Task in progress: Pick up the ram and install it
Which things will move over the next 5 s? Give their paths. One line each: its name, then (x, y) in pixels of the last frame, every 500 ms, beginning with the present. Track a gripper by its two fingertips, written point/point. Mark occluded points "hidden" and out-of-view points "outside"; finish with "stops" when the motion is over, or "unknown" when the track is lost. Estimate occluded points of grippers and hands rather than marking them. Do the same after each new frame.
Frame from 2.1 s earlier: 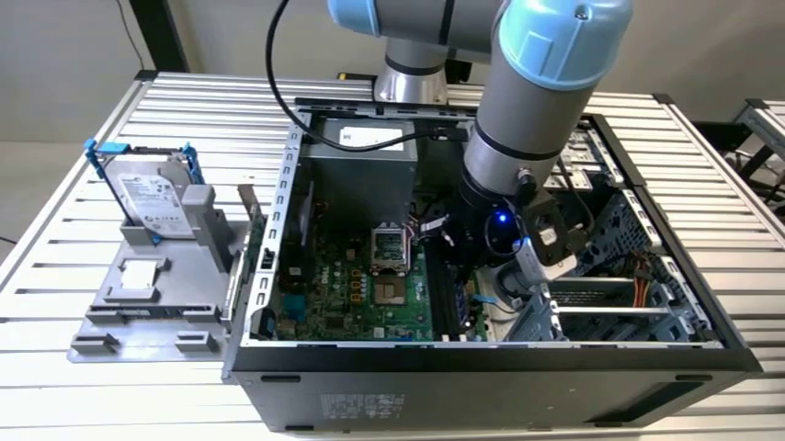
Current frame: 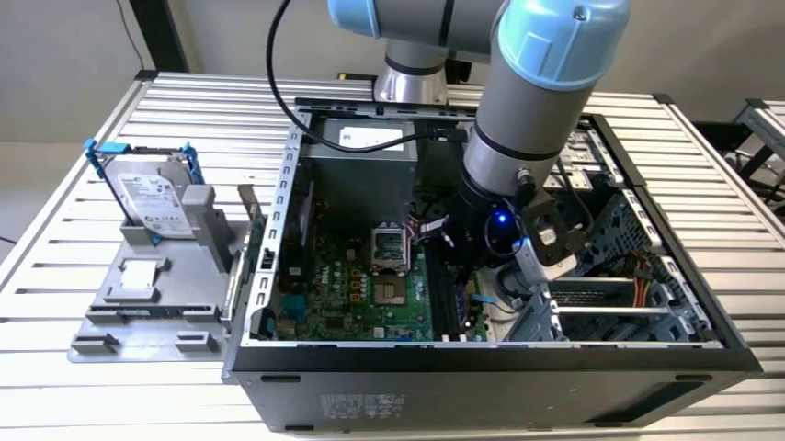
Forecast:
gripper: (460, 278)/(460, 278) (459, 278)/(459, 278) (459, 278)/(459, 278) (459, 279)/(459, 279) (459, 279)/(459, 279) (459, 279)/(459, 279) (459, 281)/(459, 281) (458, 282)/(458, 282) (494, 277)/(427, 276) (498, 268)/(429, 266) (499, 265)/(430, 263)

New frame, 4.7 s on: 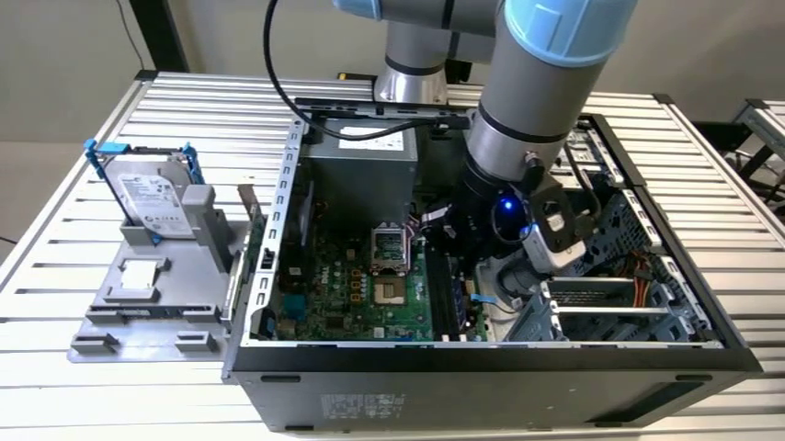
gripper: (499, 265)/(430, 263) (462, 270)/(462, 270) stops

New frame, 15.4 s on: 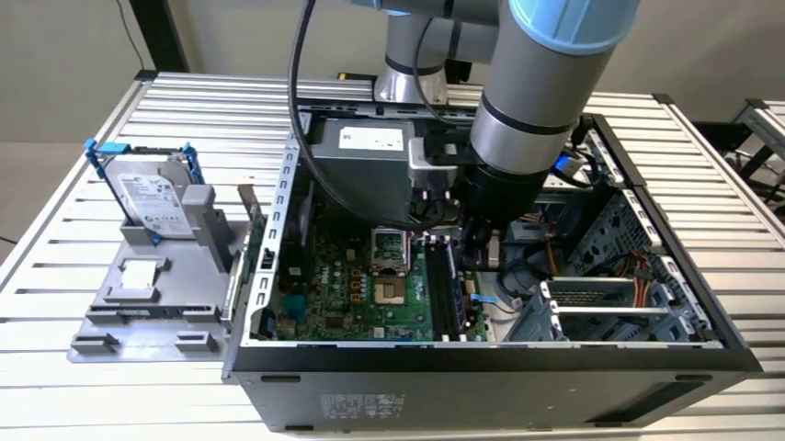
gripper: (464, 266)/(464, 266) (464, 267)/(464, 267) (462, 271)/(462, 271) (459, 275)/(459, 275) (457, 279)/(457, 279) (457, 279)/(457, 279) (461, 269)/(461, 269) (465, 259)/(465, 259) (469, 247)/(469, 247) (474, 235)/(474, 235) (474, 235)/(474, 235)

